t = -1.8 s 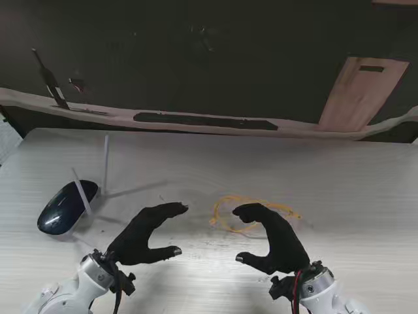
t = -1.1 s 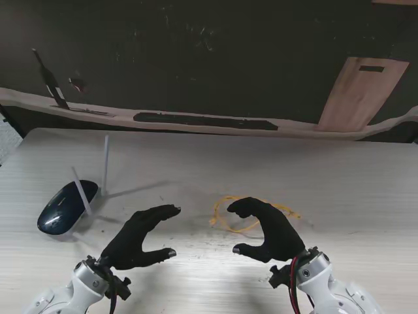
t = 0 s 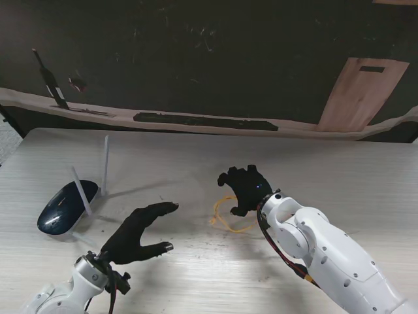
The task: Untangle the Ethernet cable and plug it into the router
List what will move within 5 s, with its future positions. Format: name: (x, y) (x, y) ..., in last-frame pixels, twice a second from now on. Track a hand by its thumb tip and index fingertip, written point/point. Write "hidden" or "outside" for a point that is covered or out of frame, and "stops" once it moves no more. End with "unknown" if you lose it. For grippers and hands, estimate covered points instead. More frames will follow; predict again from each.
yellow Ethernet cable: (251, 213) (251, 214) (241, 211) (226, 205) (212, 217) (202, 230) (195, 238) (197, 239) (195, 230) (198, 225) (203, 221)
left robot hand: (172, 247)/(178, 205) (172, 247)/(178, 206) (173, 245)/(177, 205) (174, 241)/(177, 203) (180, 237)/(180, 197) (183, 226)/(186, 199) (183, 216)/(191, 203) (182, 213)/(190, 205) (169, 209)/(178, 203) (161, 208)/(169, 203) (156, 208)/(163, 204)
right robot hand: (231, 211)/(219, 184) (228, 207)/(221, 193) (220, 195)/(218, 187) (209, 179)/(211, 172) (199, 190)/(201, 182) (191, 211)/(192, 202) (188, 224)/(188, 215) (198, 222)/(200, 215) (208, 222)/(210, 215) (217, 219)/(218, 213) (225, 216)/(227, 210)

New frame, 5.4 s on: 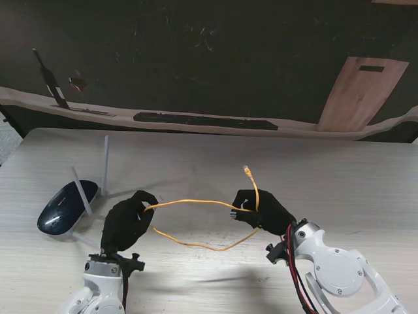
yellow Ethernet cable: (206, 218) (218, 218) (230, 217) (223, 221) (202, 229) (197, 232) (200, 228) (205, 223) (216, 221) (234, 225) (233, 236)
left robot hand: (152, 208)/(158, 204) (157, 215)/(160, 201) (162, 222)/(162, 198) (170, 222)/(170, 201) (180, 219)/(183, 209) (174, 212)/(178, 205) (167, 208)/(169, 201) (164, 206)/(164, 199) (169, 214)/(169, 199) (178, 227)/(175, 199) (180, 228)/(180, 197)
right robot hand: (231, 214)/(233, 208) (232, 213)/(234, 207) (233, 212)/(234, 205) (218, 216)/(219, 209) (191, 223)/(192, 217) (197, 227)/(193, 219) (212, 227)/(206, 217) (227, 220)/(222, 211) (238, 208)/(233, 201) (240, 207)/(235, 202) (223, 220)/(218, 218)

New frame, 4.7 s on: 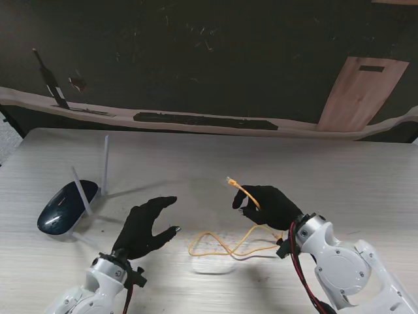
yellow Ethernet cable: (239, 230) (231, 238) (227, 245) (227, 247) (227, 248) (227, 248) (227, 248) (227, 247) (227, 246) (230, 245) (231, 245)
left robot hand: (180, 228)/(176, 198) (180, 228)/(181, 196) (182, 228)/(189, 203) (186, 227)/(194, 211) (187, 223)/(193, 213) (186, 222)/(190, 214) (185, 221)/(187, 215) (180, 220)/(183, 215) (180, 220)/(182, 214) stops
right robot hand: (240, 210)/(234, 207) (215, 224)/(210, 223) (202, 236)/(197, 235) (201, 242)/(196, 241) (200, 244)/(194, 243) (198, 244)/(193, 243) (197, 242)/(192, 238) (198, 236)/(193, 227) (196, 227)/(191, 212) (192, 225)/(187, 208) (190, 222)/(186, 209)

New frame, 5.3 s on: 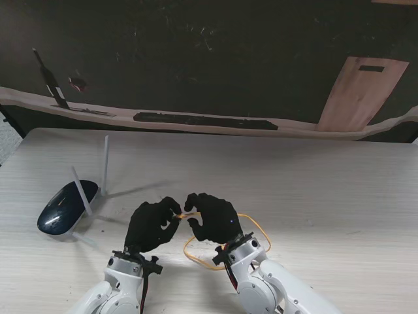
left robot hand: (178, 218)/(180, 213) (178, 218)/(181, 213) (180, 218)/(181, 213) (180, 219)/(181, 214) (180, 219)/(181, 213) (181, 218)/(182, 208) (180, 216)/(182, 203) (184, 222)/(190, 211) (184, 223)/(188, 217) stops
right robot hand: (189, 220)/(186, 210) (188, 219)/(187, 213) (187, 221)/(187, 214) (187, 221)/(187, 215) (187, 221)/(188, 215) (191, 220)/(192, 215) (197, 219)/(198, 213) (195, 223)/(195, 218) stops

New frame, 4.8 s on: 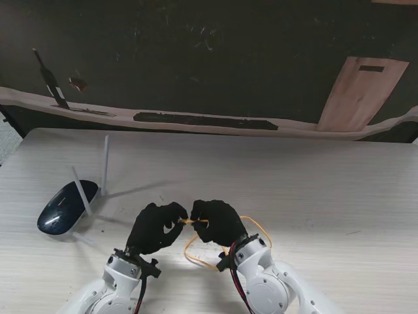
dark router with white antennas: (69, 206) (69, 206) (69, 206) (69, 206) (69, 206) (69, 206) (69, 206) (69, 206) (70, 206) (72, 203) (74, 199)
left robot hand: (183, 222)/(187, 217) (186, 226)/(190, 210) (171, 232)/(176, 209) (127, 236)/(130, 210) (78, 224)/(74, 195) (74, 223)/(61, 194) (74, 222)/(56, 192) (79, 220)/(63, 190) (84, 217)/(66, 186) (89, 218)/(71, 184) (90, 215)/(72, 183)

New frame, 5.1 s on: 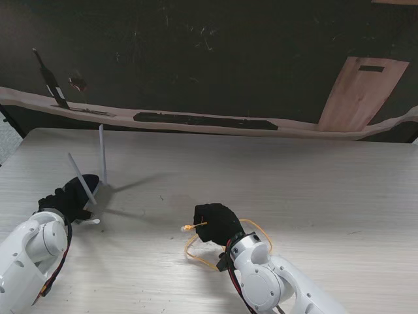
dark router with white antennas: (75, 198) (80, 197) (109, 194) (138, 194) (158, 201) (167, 205) (170, 205) (170, 206) stops
left robot hand: (91, 215)/(72, 183) (94, 212)/(77, 183) (119, 210)/(106, 181) (144, 212)/(136, 181) (162, 219)/(155, 187) (170, 223)/(163, 191) (172, 224)/(166, 192) (173, 225)/(167, 192) (173, 227)/(168, 194) stops
right robot hand: (196, 228)/(195, 222) (198, 226)/(197, 222) (200, 224)/(199, 219) (200, 223)/(200, 218) (199, 224)/(199, 219) (198, 223)/(201, 218) (197, 219)/(202, 215) (195, 220)/(201, 216) (195, 220)/(200, 216) stops

